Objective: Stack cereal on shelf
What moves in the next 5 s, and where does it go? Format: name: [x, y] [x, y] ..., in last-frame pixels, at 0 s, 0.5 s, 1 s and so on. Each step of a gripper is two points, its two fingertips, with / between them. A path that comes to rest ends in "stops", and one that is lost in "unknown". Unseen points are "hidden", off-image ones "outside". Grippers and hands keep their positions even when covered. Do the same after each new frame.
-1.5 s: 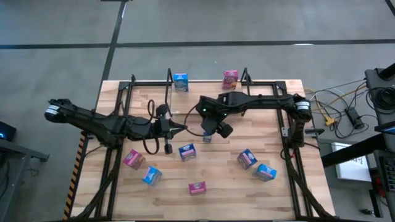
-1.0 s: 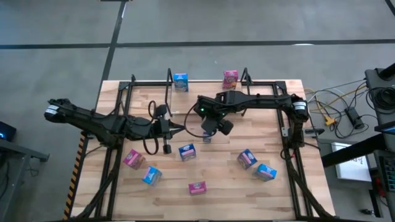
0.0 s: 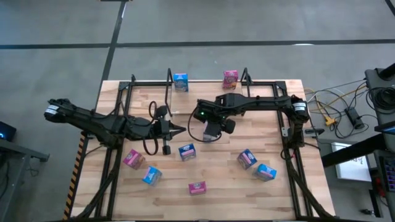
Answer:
dark blue cereal box: [207, 134] [208, 134] [208, 134] [208, 134] [206, 132] [195, 107] [198, 86] [205, 88] stops
robot's left gripper: [186, 129]/[186, 129] [186, 129]/[186, 129] [186, 129]/[186, 129] [186, 129]/[186, 129] [186, 129]/[186, 129] [183, 119]/[183, 119] stops
robot's right gripper: [213, 128]/[204, 123] [212, 128]/[203, 124] [213, 130]/[204, 126] [212, 130]/[205, 127] [208, 128]/[204, 124] [200, 102]/[199, 95] [206, 86]/[206, 81] [209, 89]/[208, 82] [208, 90]/[208, 83] [207, 86]/[207, 78] [211, 92]/[211, 90]

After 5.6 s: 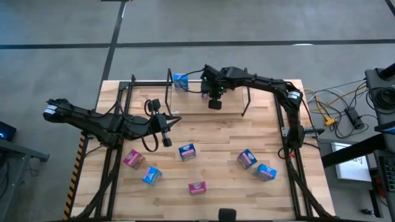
robot's left gripper: [181, 117]/[181, 117] [181, 117]/[181, 117] [181, 117]/[181, 117] [184, 120]/[184, 120] [193, 107]/[193, 107] [192, 98]/[192, 98] stops
robot's right gripper: [211, 95]/[211, 95] [208, 92]/[208, 92] [205, 91]/[205, 91] [214, 95]/[214, 95] [218, 95]/[218, 95] [215, 93]/[215, 93] [213, 89]/[213, 89] [211, 87]/[211, 87] [213, 91]/[213, 91] [205, 99]/[205, 99] [206, 95]/[206, 95]

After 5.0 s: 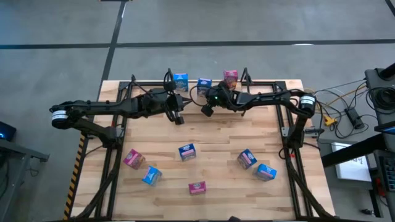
robot's left gripper: [192, 100]/[192, 100] [192, 100]/[192, 100] [192, 100]/[192, 100] [192, 100]/[192, 100] [192, 100]/[192, 100] [192, 100]/[192, 100] [194, 97]/[194, 97] [193, 87]/[195, 92] [200, 74]/[204, 83] [205, 75]/[207, 83] [204, 75]/[206, 84]
robot's right gripper: [206, 95]/[206, 95] [206, 92]/[206, 92] [206, 89]/[206, 89] [206, 89]/[206, 89] [206, 90]/[206, 90] [207, 87]/[207, 87] [208, 97]/[208, 97] [217, 102]/[217, 102] [221, 103]/[221, 103] stops

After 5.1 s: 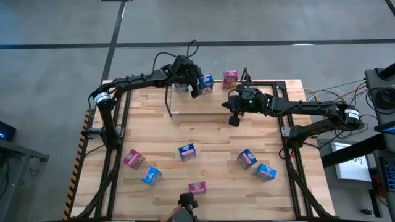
robot's left gripper: [204, 76]/[206, 85] [202, 75]/[204, 83] [202, 77]/[204, 84] [202, 77]/[204, 83] [202, 76]/[203, 82] [201, 75]/[202, 82] [202, 75]/[203, 82] [198, 73]/[200, 80] [190, 81]/[192, 88] [185, 81]/[187, 89] [185, 81]/[187, 89]
robot's right gripper: [221, 105]/[221, 105] [221, 105]/[221, 105] [221, 104]/[221, 104] [221, 104]/[221, 104] [221, 104]/[221, 104] [221, 104]/[221, 104] [221, 104]/[221, 104] [220, 95]/[220, 95] [207, 79]/[207, 79] [207, 74]/[207, 74] [209, 74]/[209, 74]

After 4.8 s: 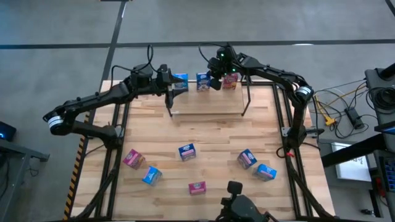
robot's left gripper: [185, 81]/[187, 89] [185, 81]/[187, 89] [185, 81]/[187, 89] [185, 81]/[187, 89] [185, 81]/[187, 89] [185, 81]/[187, 89] [185, 81]/[187, 89] [185, 81]/[187, 89] [186, 85]/[187, 93] [186, 100]/[188, 107] [182, 96]/[185, 102]
robot's right gripper: [207, 74]/[207, 74] [209, 75]/[209, 74] [208, 73]/[208, 73] [207, 72]/[207, 72] [206, 83]/[206, 83] [208, 81]/[208, 81] [209, 79]/[209, 79] [210, 79]/[210, 79] [211, 87]/[211, 87] [213, 105]/[213, 105] [219, 114]/[219, 114]

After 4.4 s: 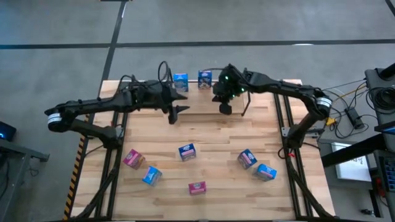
robot's left gripper: [188, 99]/[189, 106] [183, 99]/[186, 106] [185, 88]/[185, 88] [184, 84]/[184, 84] [183, 82]/[183, 82] [183, 84]/[183, 84] [182, 86]/[182, 86] [181, 87]/[181, 87] [185, 92]/[185, 92] [188, 124]/[189, 125] [185, 138]/[187, 149]
robot's right gripper: [212, 101]/[212, 101] [218, 114]/[218, 114] [221, 115]/[221, 115] [222, 116]/[222, 116] [222, 116]/[221, 116] [221, 116]/[221, 116] [221, 115]/[221, 115] [221, 115]/[221, 115] [221, 115]/[221, 115] [218, 113]/[218, 113] [218, 113]/[218, 113]

